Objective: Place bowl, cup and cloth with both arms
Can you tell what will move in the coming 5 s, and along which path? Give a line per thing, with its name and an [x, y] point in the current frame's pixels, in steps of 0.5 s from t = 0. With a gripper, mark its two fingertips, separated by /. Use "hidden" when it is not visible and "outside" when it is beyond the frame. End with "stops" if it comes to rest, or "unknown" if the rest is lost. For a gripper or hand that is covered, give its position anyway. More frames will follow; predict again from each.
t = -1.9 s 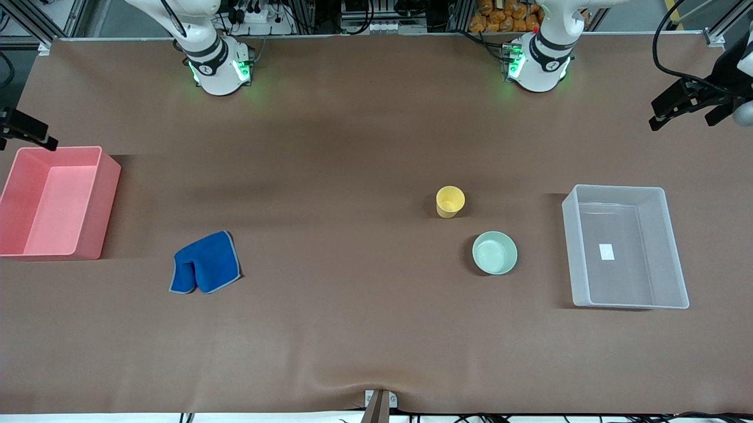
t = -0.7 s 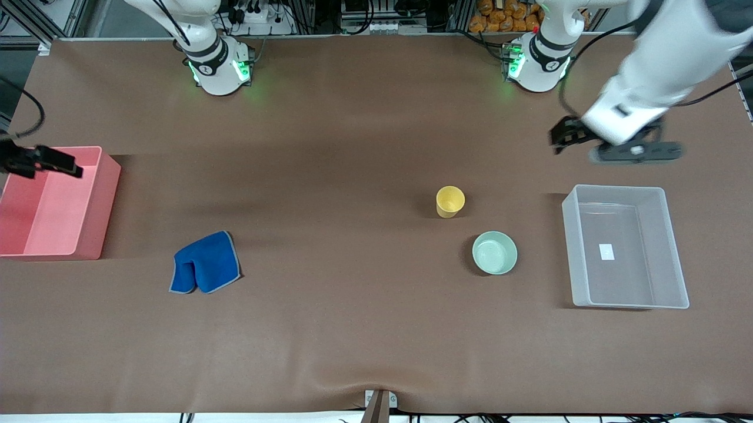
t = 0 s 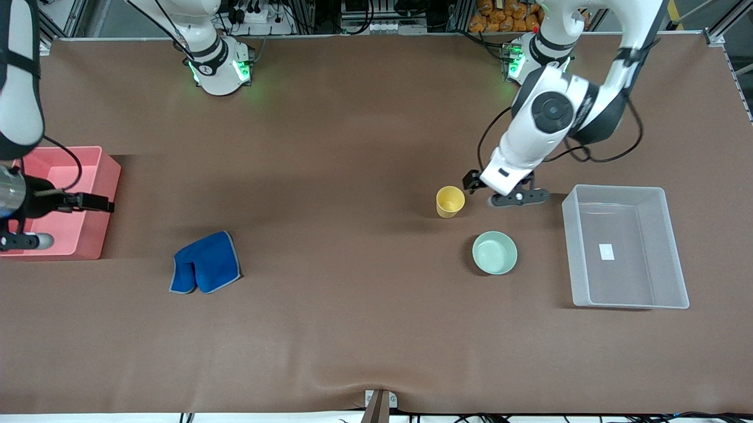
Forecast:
yellow cup: [449, 202] [449, 202] [453, 202] [502, 207] [558, 210] [618, 208] [606, 211] [599, 212] stops
blue cloth: [206, 262] [206, 262] [206, 262] [206, 262] [206, 262] [206, 262] [203, 264] [189, 266] [146, 243] [83, 217] [28, 189]
robot's left gripper: [470, 191]/[503, 188] [450, 196]/[475, 193] [455, 199]/[462, 198] [480, 212]/[481, 211] [581, 209]/[582, 209] [635, 211]/[636, 211] [620, 215]/[621, 215] [607, 217]/[614, 219] [619, 221]/[651, 230] [557, 215]/[593, 215] [504, 231]/[535, 220]
robot's right gripper: [75, 209]/[113, 209] [100, 238]/[135, 238] [129, 264]/[160, 265] [151, 271]/[181, 272] [180, 268]/[210, 265] [173, 267]/[204, 264] [186, 266]/[195, 265] [179, 271]/[181, 270] [130, 244]/[132, 244] [71, 217]/[73, 217] outside

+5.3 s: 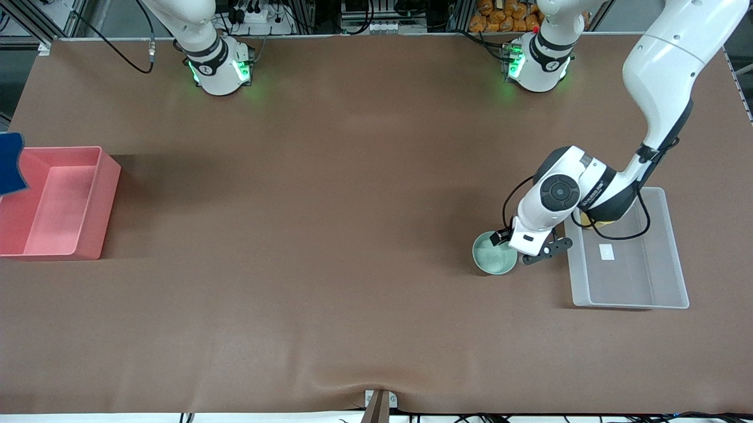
pale green bowl: [494, 253] [497, 251] [516, 259] [569, 271] [622, 264] stops
blue cloth: [5, 163] [5, 154] [5, 149] [10, 156] [22, 170] [40, 189] [57, 204] [61, 208] stops
robot's left gripper: [500, 241]/[528, 229] [506, 242]/[519, 236] [526, 254]/[527, 253] [591, 269]/[592, 269] [653, 263]/[654, 263] [649, 260]/[650, 260] [644, 262]/[652, 262] [652, 261]/[689, 262] [677, 233]/[726, 235] [683, 204]/[735, 206] [669, 186]/[725, 188]
robot's right gripper: outside outside outside outside outside/[2, 167] [22, 187]/[24, 187] [41, 202]/[42, 202] [49, 209]/[54, 208] [17, 216]/[49, 209] outside/[41, 213] [53, 208]/[100, 204]

